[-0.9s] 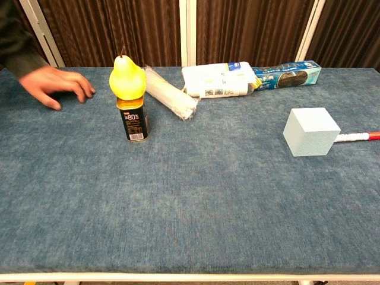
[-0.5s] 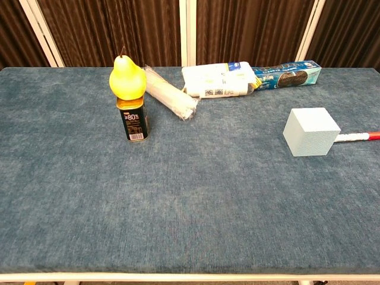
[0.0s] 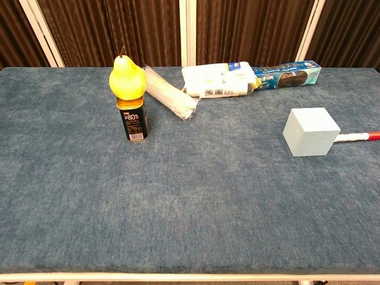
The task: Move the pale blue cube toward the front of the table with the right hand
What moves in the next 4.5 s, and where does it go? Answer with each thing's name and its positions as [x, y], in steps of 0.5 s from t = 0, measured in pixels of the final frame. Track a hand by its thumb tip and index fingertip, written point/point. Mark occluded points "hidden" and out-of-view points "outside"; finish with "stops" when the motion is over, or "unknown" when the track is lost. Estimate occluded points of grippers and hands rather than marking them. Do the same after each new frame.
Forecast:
pale blue cube: [311, 132] [311, 132] [311, 132] [310, 132] [308, 132] [287, 135] [228, 150] [213, 170] [169, 192] [167, 193]
white marker with red cap: [357, 137] [357, 137] [357, 137] [357, 136] [360, 130] [337, 127] [270, 134] [263, 153] [228, 168] [246, 160]
right robot hand: outside [379, 128]/[376, 108] [371, 141]/[359, 125] [363, 144]/[356, 133] [367, 135]/[361, 129] [344, 132]/[338, 125] [279, 139]/[273, 132] [274, 157]/[265, 150] [243, 170]/[229, 159] [273, 157]/[243, 125]

